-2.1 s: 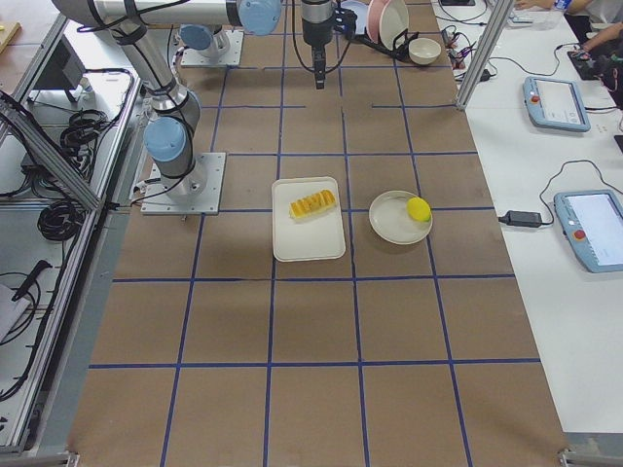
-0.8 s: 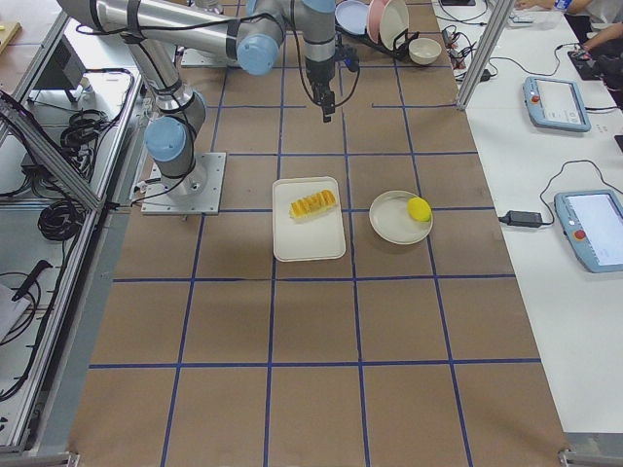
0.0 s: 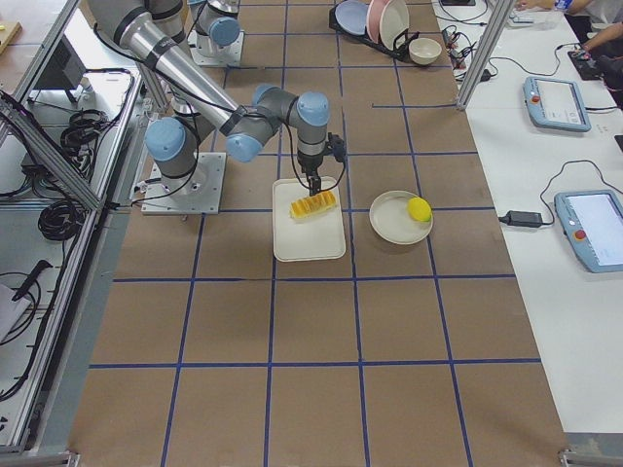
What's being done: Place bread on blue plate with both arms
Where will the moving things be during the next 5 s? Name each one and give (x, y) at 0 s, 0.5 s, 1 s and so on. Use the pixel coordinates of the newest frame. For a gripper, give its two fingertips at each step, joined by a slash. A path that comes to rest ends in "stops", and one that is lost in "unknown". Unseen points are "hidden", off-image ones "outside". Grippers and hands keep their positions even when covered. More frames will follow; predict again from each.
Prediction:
yellow ridged bread: (312, 203) (312, 203) (312, 203) (312, 204) (313, 199) (317, 159) (317, 130) (313, 116) (309, 102) (306, 93) (304, 93)
blue plate: (353, 18) (353, 18) (353, 18) (353, 17) (351, 16) (351, 15) (349, 15) (347, 19) (344, 23) (342, 38) (342, 69)
robot's left gripper: outside outside (359, 3)/(357, 8) (358, 9)/(357, 13) (357, 11)/(357, 12) (359, 4)/(359, 5) outside outside outside (348, 24)/(347, 25) (349, 54)/(349, 54)
robot's right gripper: (305, 172)/(312, 194) (313, 184)/(320, 206) (314, 190)/(321, 211) (314, 194)/(321, 213) (317, 198)/(319, 206) (321, 162)/(322, 165) (324, 123)/(324, 126) (320, 107)/(321, 109) (313, 94)/(314, 96) (311, 92)/(312, 94) (309, 90)/(310, 92)

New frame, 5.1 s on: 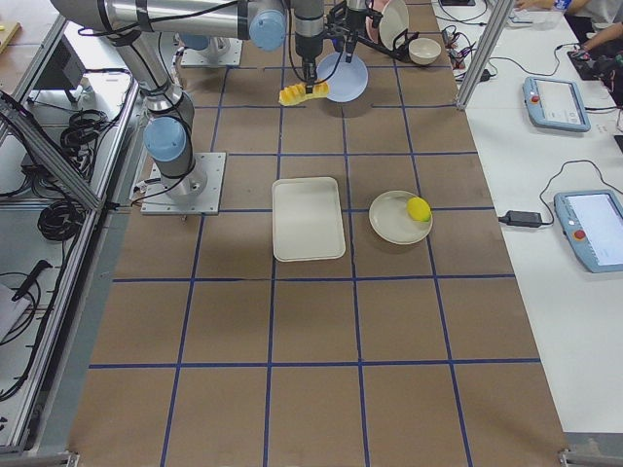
yellow ridged bread: (304, 92) (308, 99) (315, 103) (328, 99) (340, 96) (349, 95) (348, 100) (348, 104) stops
blue plate: (342, 77) (343, 91) (344, 101) stops
robot's left gripper: (349, 60)/(349, 61) (351, 78)/(351, 79) (356, 68)/(355, 72) (350, 25)/(347, 36) outside/(334, 2) outside stops
robot's right gripper: (309, 91)/(309, 93) (312, 99)/(313, 101) (320, 102)/(321, 104) (329, 96)/(330, 98) (347, 92)/(348, 94) (352, 93)/(353, 95) (350, 97)/(351, 99) (346, 95)/(351, 105) (349, 81)/(357, 95) (375, 58)/(386, 69) (399, 47)/(410, 58)

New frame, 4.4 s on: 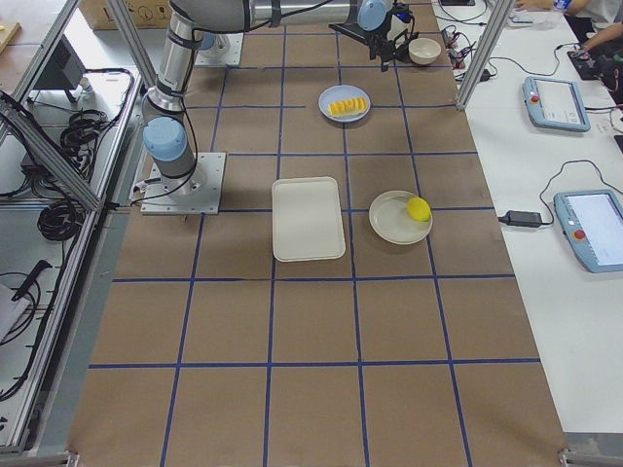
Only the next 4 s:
robot's right gripper: (373, 60)/(384, 71) (397, 47)/(407, 58) (398, 53)/(408, 69) (355, 52)/(364, 69) (318, 57)/(322, 77) (309, 53)/(312, 74) stops

